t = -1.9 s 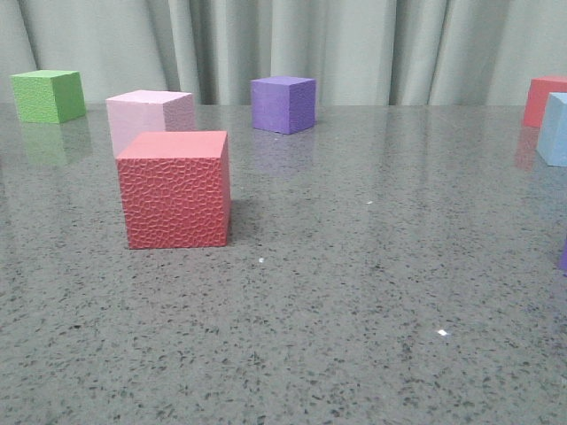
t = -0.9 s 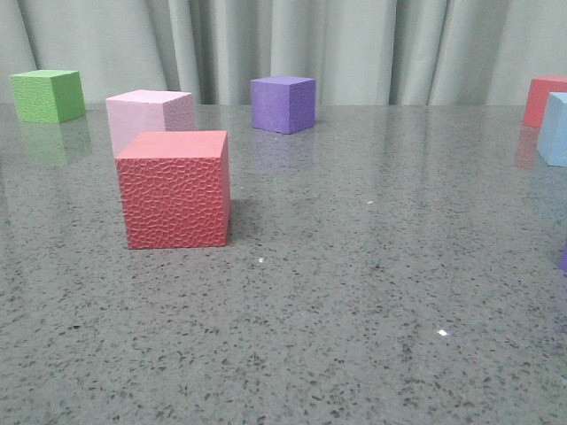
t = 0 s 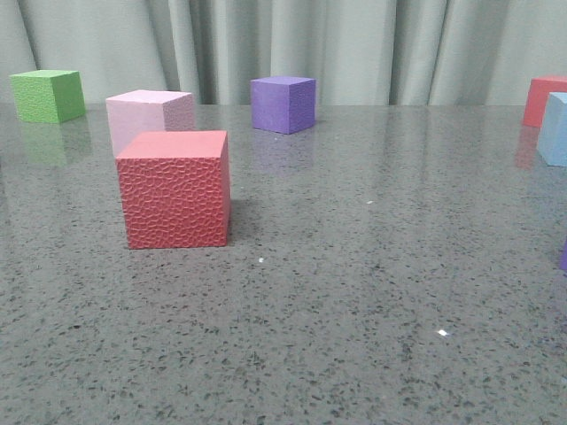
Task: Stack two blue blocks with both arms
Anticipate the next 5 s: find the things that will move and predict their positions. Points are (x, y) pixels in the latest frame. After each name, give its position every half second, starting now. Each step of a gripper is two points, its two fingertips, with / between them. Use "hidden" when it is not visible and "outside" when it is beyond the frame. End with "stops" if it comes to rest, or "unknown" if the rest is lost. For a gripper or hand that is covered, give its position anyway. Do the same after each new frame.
light blue block: (558, 129) (558, 129) (558, 129) (558, 129) (558, 129) (558, 129) (558, 129) (558, 129) (558, 129) (560, 129) (541, 111)
robot's right gripper: outside outside outside outside outside outside outside outside (553, 118)/outside (554, 128)/outside (551, 103)/outside

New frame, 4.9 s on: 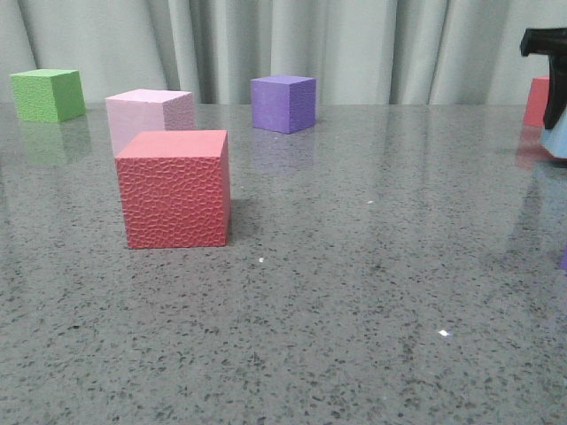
light blue block: (560, 123) (467, 65) (384, 77) (353, 113) (352, 126) (352, 133) stops
robot's right gripper: (554, 120)/outside (442, 50)/(495, 58) (329, 72)/(378, 82) (321, 116)/(369, 125) (318, 115)/(372, 125) (320, 112)/(377, 122) (323, 28)/(383, 39) outside outside outside outside

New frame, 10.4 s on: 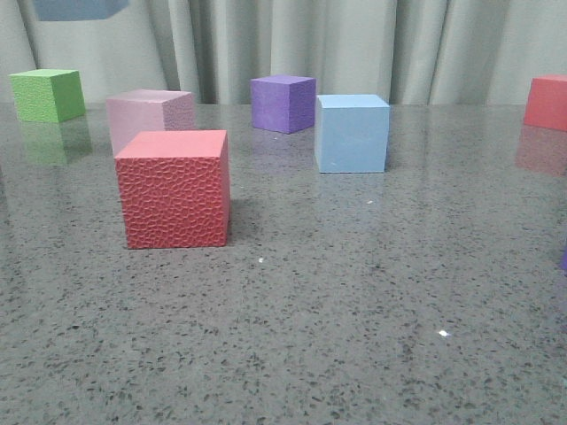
light blue block: (80, 4) (181, 20) (283, 37) (345, 49) (348, 53) (347, 53) (344, 54) (344, 57) (347, 63) (350, 66) (352, 67)
robot's left gripper: outside outside outside (310, 14)/outside (314, 13)/outside (313, 13)/outside (311, 15)/outside (308, 16)/outside (304, 17)/outside (304, 15)/outside outside

